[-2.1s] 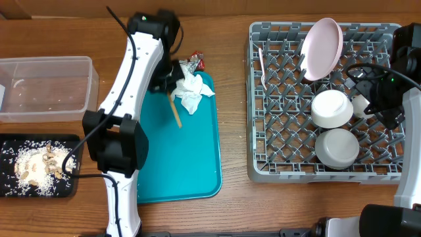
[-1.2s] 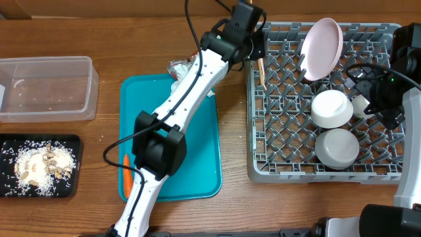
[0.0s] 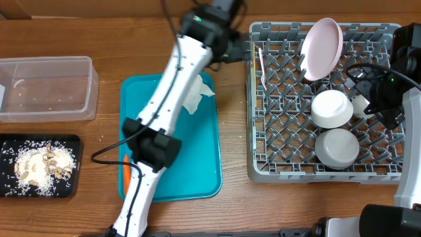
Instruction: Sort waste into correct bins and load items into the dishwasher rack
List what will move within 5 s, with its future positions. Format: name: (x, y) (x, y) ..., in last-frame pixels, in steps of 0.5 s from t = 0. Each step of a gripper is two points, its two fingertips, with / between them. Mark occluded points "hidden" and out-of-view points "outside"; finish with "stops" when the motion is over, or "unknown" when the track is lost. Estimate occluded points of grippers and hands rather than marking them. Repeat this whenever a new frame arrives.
crumpled white napkin: (191, 92) (191, 92) (191, 92) (189, 97) (186, 102) (182, 100) (152, 84) (103, 79) (80, 92) (75, 94) (75, 94)
red and silver foil wrapper: hidden (186, 65) hidden hidden hidden (185, 63) (181, 57) stops
robot's left gripper: (215, 61)/(248, 54) (173, 79)/(204, 70) (177, 93)/(206, 84) (181, 97)/(202, 91) (190, 101)/(190, 101) (187, 95)/(187, 95) (173, 77)/(173, 77) (84, 66)/(85, 65) (45, 78)/(54, 67) (62, 70)/(80, 51) (166, 10)/(199, 4)

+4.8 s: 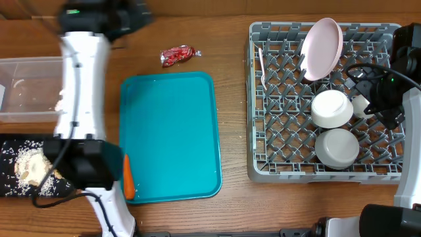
red and silver foil wrapper: (180, 56) (180, 56) (180, 56) (180, 56) (180, 56) (180, 55) (178, 46) (158, 23) hidden (30, 86) (43, 92)
robot's left gripper: (125, 26)/(156, 11) (169, 26)/(200, 24) (153, 36)/(183, 38) (158, 44)/(185, 52) (163, 43)/(189, 53) (164, 51)/(190, 60) (174, 56)/(174, 56) (167, 45)/(167, 45) (80, 33)/(80, 33) (29, 73)/(29, 73) (36, 78)/(37, 76)

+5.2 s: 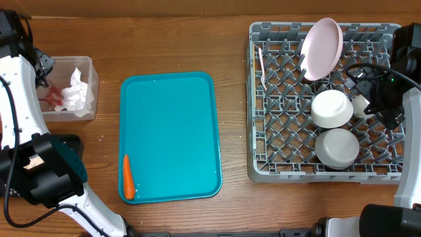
red and silver foil wrapper: (52, 96) (65, 98) (70, 100) (70, 101) (70, 101) (57, 108) (52, 110) (53, 110) (53, 111) hidden (53, 111)
robot's left gripper: (34, 81)/(40, 73) (29, 98)/(54, 73) (61, 77)/(65, 74) (74, 85)/(74, 85) (83, 101)/(83, 101) (56, 113)/(56, 112) (22, 97)/(34, 85) (37, 79)/(50, 57) (56, 104)/(86, 76) (71, 114)/(99, 91) (72, 103)/(100, 89)

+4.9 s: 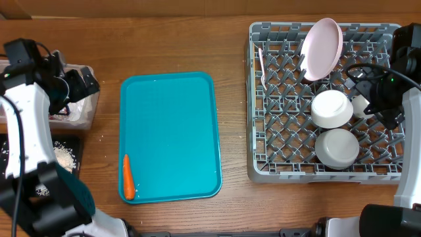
crumpled white napkin: (74, 101) (73, 101) (74, 102) (75, 102) (77, 102) (81, 101) (81, 92) (81, 94) (80, 92) stops
red and silver foil wrapper: (53, 111) hidden hidden hidden (57, 113) (60, 113) (60, 101) hidden (57, 102) hidden (55, 102)
clear plastic bin: (45, 94) (44, 94) (44, 96) (44, 98) (43, 100) (46, 98) (48, 84) stops
robot's left gripper: (69, 100)/(97, 84) (69, 110)/(94, 103) (72, 100)/(87, 97) (83, 90)/(89, 89) (86, 86)/(88, 86) (92, 84)/(93, 84) (94, 77)/(95, 77) (84, 78)/(103, 78) (58, 66)/(93, 57) (63, 130)/(99, 113) (57, 157)/(90, 143)

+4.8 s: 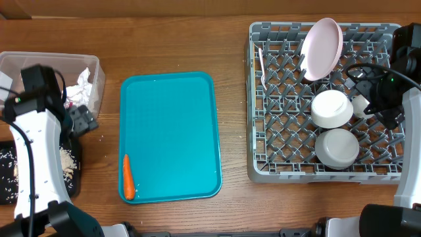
black tray with rice and peanuts: (37, 170) (37, 170) (37, 170) (37, 170) (38, 170) (39, 169) (40, 172) (40, 172) (42, 160) (44, 157) (45, 157)
robot's left gripper: (54, 145)/(88, 127) (62, 160)/(95, 149) (68, 159)/(97, 151) (74, 159)/(98, 152) (76, 160)/(99, 153) (82, 157)/(90, 155) (84, 156)/(84, 156) (84, 152)/(84, 152) (90, 150)/(90, 150) (88, 152)/(99, 153) (76, 151)/(108, 153)

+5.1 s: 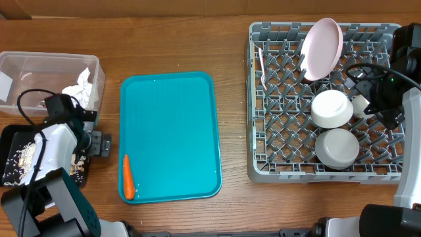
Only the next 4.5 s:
robot's left gripper: (74, 148)/(107, 150) (62, 128)/(97, 126) (91, 113)/(123, 109) (121, 161)/(149, 155) (111, 173)/(143, 164) (153, 140)/(178, 163) (147, 138)/(176, 147) (128, 143)/(161, 146) (115, 141)/(149, 141) (107, 142)/(142, 140)

